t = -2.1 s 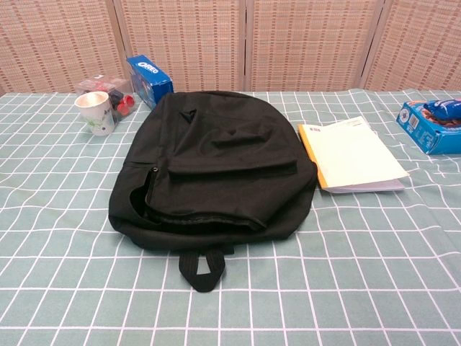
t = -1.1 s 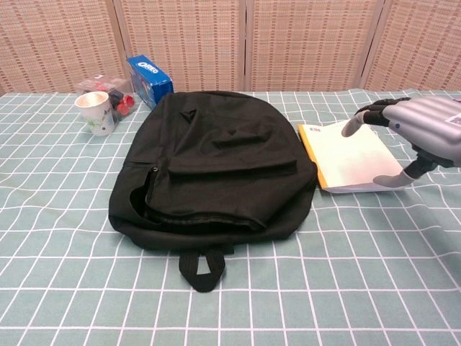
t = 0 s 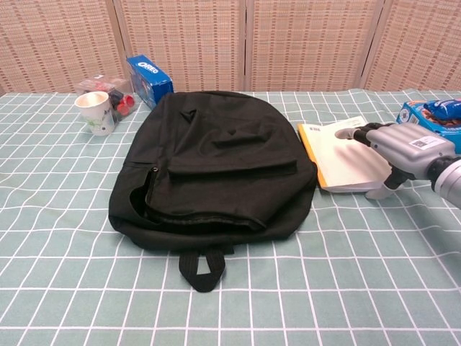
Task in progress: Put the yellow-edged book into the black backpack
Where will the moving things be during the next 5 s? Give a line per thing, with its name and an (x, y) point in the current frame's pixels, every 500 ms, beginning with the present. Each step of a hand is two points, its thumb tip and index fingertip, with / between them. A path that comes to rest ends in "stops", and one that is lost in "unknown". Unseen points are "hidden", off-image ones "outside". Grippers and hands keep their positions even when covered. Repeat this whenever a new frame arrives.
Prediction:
yellow-edged white book: (351, 154) (347, 149) (340, 136) (331, 121) (329, 111) (344, 85) (406, 14) (431, 0) (442, 1) (409, 14) (347, 34)
black backpack: (213, 172) (213, 171) (212, 170) (212, 170) (212, 170) (212, 170) (212, 170) (212, 170) (212, 170) (212, 166) (211, 158)
left robot hand: outside outside outside outside outside outside (35, 151)/(83, 116) (135, 198)/(178, 164) (185, 223)/(219, 191) (199, 174)/(221, 148) (199, 84)/(209, 64)
right robot hand: (366, 195)/(336, 135) (359, 184)/(330, 128) (350, 161)/(324, 119) (343, 140)/(328, 117) (341, 117)/(340, 109) (346, 82)/(345, 69) outside outside outside outside outside

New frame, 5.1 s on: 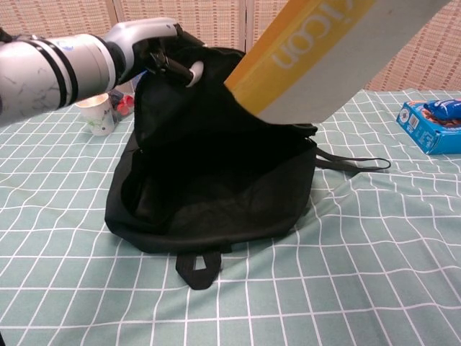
yellow-edged white book: (335, 37) (254, 99) (215, 122) (216, 157) (222, 184) (220, 167) (216, 164) (218, 158) (218, 163) (220, 164) (223, 167)
black backpack: (210, 156) (210, 152) (209, 151) (209, 153) (208, 155) (206, 153) (204, 150) (203, 148) (202, 146) (205, 151) (208, 164)
left robot hand: (200, 66)/(207, 48) (197, 43)/(201, 29) (191, 40)/(195, 26) (192, 45)/(198, 33) (193, 50)/(202, 40) (185, 45)/(194, 35) (175, 38)/(183, 28) (174, 35)/(182, 26) (169, 32)/(176, 22) (180, 40)/(180, 14) (158, 57)/(148, 3)
right robot hand: outside (300, 54)/(295, 32) (236, 97)/(230, 86) (239, 157)/(219, 143) (249, 204)/(215, 185) (241, 182)/(212, 161) (237, 178)/(206, 158) (249, 174)/(210, 149) (265, 184)/(185, 136) (320, 159)/(241, 80) (390, 80)/(334, 16)

